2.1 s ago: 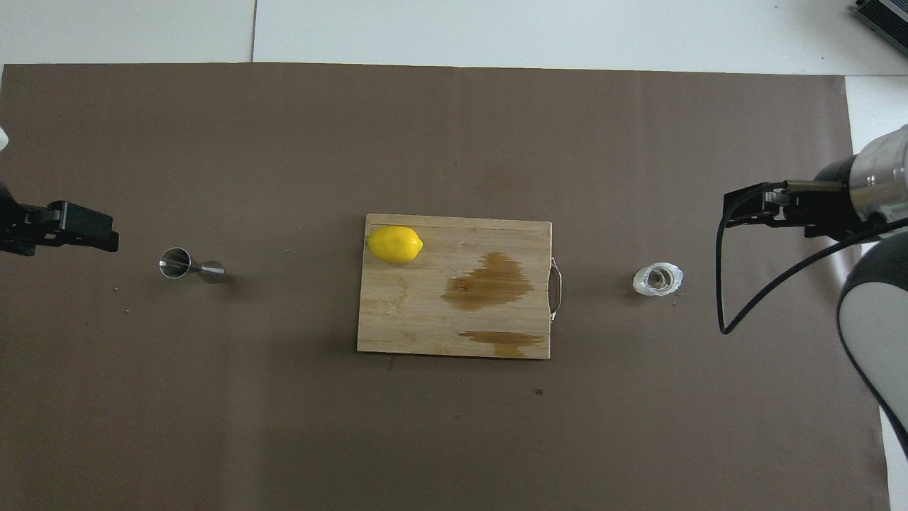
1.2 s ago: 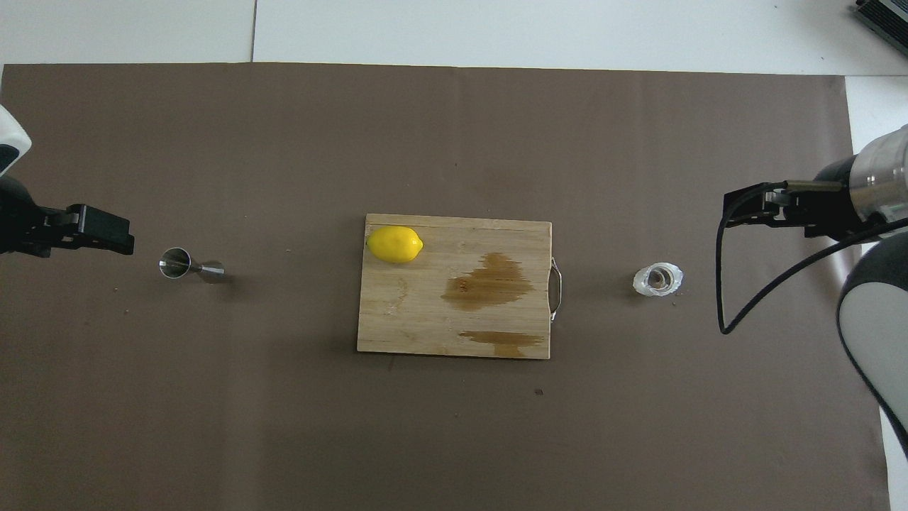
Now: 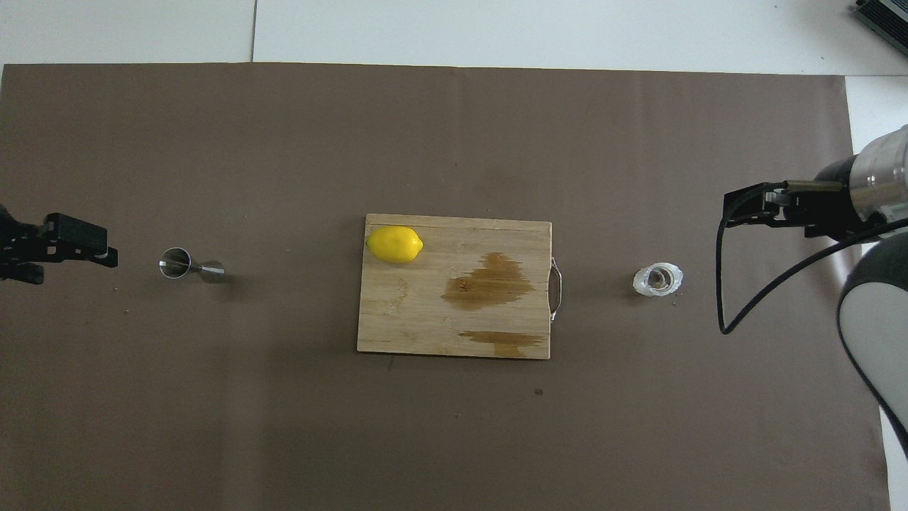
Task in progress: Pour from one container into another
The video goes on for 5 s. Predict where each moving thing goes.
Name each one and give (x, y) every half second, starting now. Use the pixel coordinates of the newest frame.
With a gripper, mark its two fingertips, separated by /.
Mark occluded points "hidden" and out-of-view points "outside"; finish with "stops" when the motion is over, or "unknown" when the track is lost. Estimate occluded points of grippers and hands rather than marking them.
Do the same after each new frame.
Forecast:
robot's left gripper: (109, 257)/(39, 273) (135, 267)/(85, 297) (160, 263)/(122, 302) (160, 247)/(140, 298) (168, 254)/(160, 307) (171, 251)/(167, 305) (168, 251)/(164, 305) (159, 251)/(156, 305) (154, 248)/(152, 304) (163, 229)/(166, 284) (177, 230)/(180, 284)

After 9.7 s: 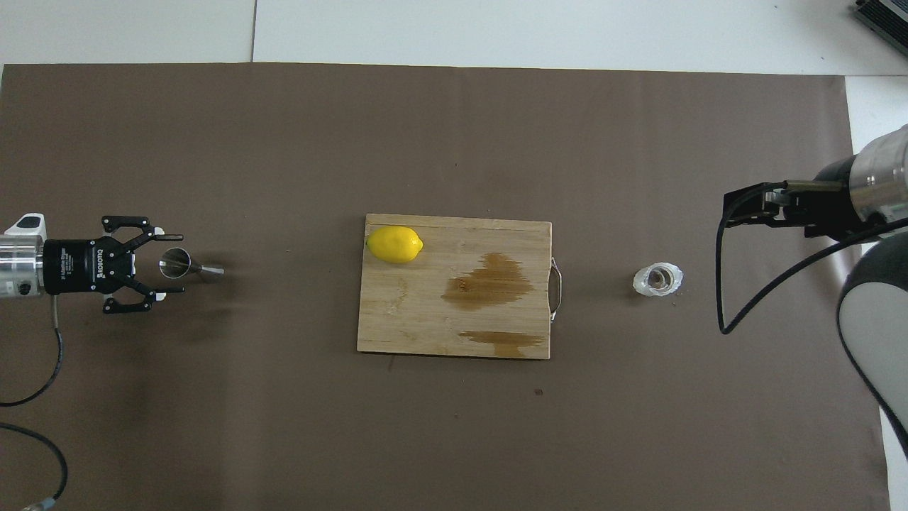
metal jigger: (190, 265) (190, 265) (220, 256) (272, 247) (375, 243) (462, 258) (487, 283) (501, 299) stops
robot's left gripper: (180, 239)/(181, 287) (186, 248)/(187, 277) (195, 244)/(195, 273) (270, 226)/(269, 258) (375, 208)/(379, 241) (462, 235)/(473, 265) (493, 271)/(505, 299) (498, 277)/(509, 305) (489, 272)/(510, 323) (499, 267)/(520, 320) (465, 223)/(488, 280)

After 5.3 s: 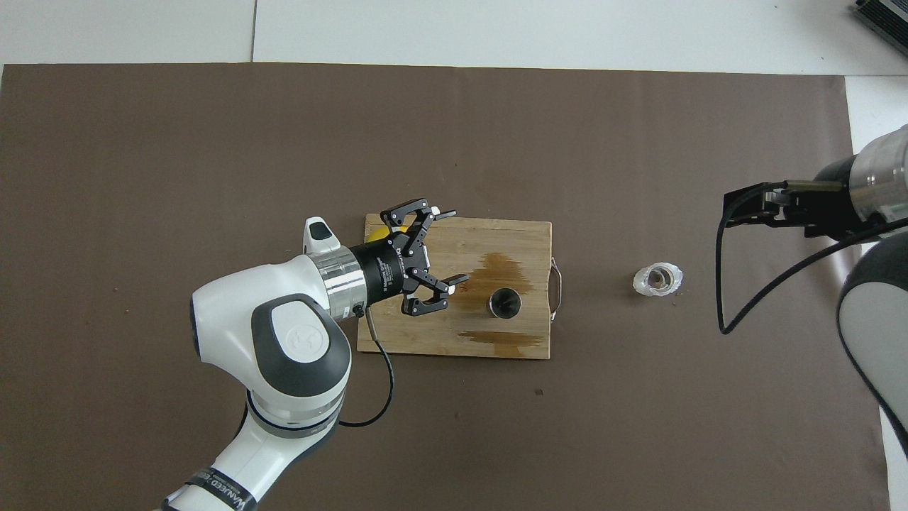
clear shot glass: (658, 280) (658, 280) (658, 280) (658, 280) (658, 280) (658, 280) (658, 280) (657, 279) (654, 278) (609, 274) (561, 279)
robot's left gripper: (450, 211)/(463, 270) (419, 228)/(403, 284) (372, 242)/(324, 278) (303, 244)/(238, 264) (175, 248)/(105, 264) (137, 251)/(63, 266) (137, 257)/(58, 271) (129, 258)/(51, 273) (124, 261)/(45, 268) stops
robot's right gripper: (807, 227)/(730, 218) (799, 225)/(723, 231) (756, 224)/(703, 266) (713, 242)/(690, 297) (691, 237)/(688, 291) (662, 252)/(665, 302) (659, 254)/(662, 303) (656, 259)/(658, 298) (652, 263)/(652, 290) (612, 260)/(610, 287) (564, 262)/(560, 290)

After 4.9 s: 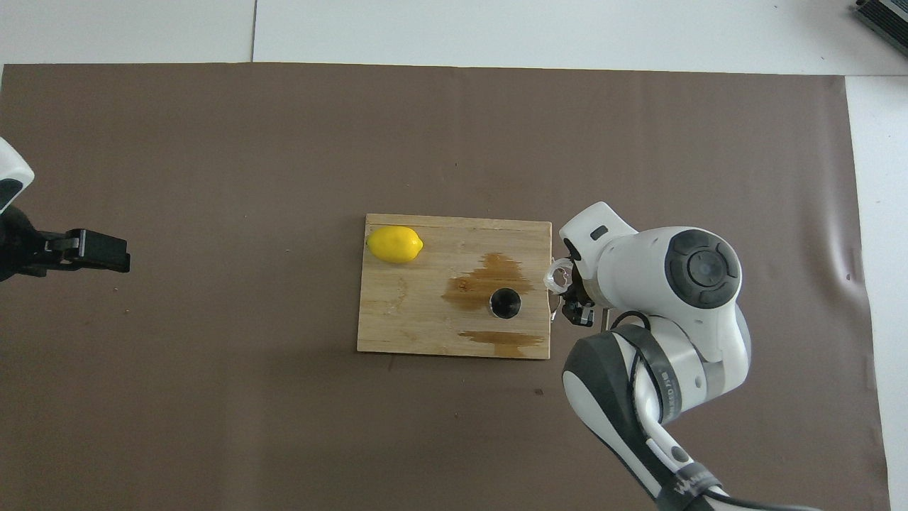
clear shot glass: (563, 278) (546, 281) hidden (544, 268) (541, 273) (538, 280) stops
robot's right gripper: (569, 261)/(565, 290) (552, 266)/(547, 295) (542, 255)/(539, 286) (541, 249)/(543, 279) (537, 258)/(543, 287) (536, 263)/(542, 291) (536, 263)/(543, 291) (533, 264)/(539, 293) (530, 265)/(535, 294) stops

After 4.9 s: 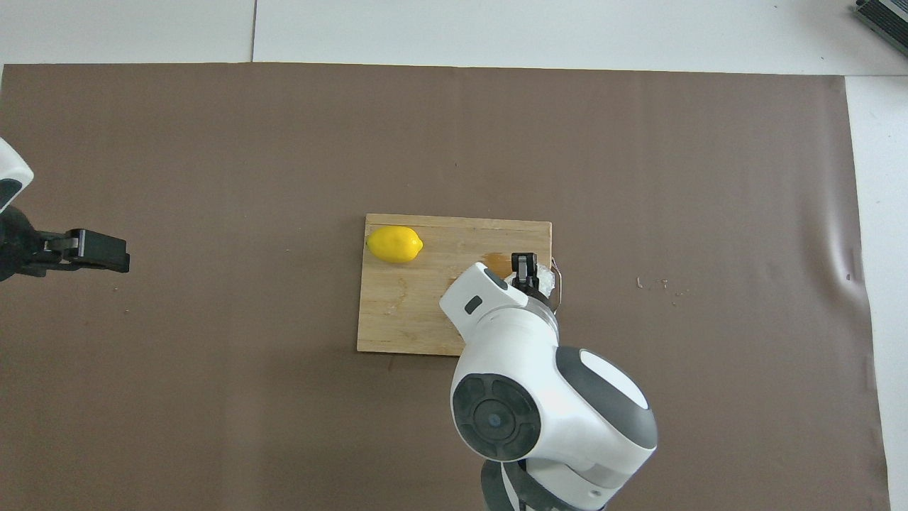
clear shot glass: (532, 282) hidden (613, 279) (655, 283) (662, 284) stops
robot's right gripper: (530, 267)/(531, 298) (555, 265)/(552, 296) (618, 264)/(618, 294) (655, 269)/(656, 296) (658, 263)/(662, 304) (681, 248)/(682, 302) (750, 203)/(725, 263) (771, 192)/(721, 242) (762, 205)/(690, 224) (762, 214)/(688, 216) (764, 222)/(691, 221)

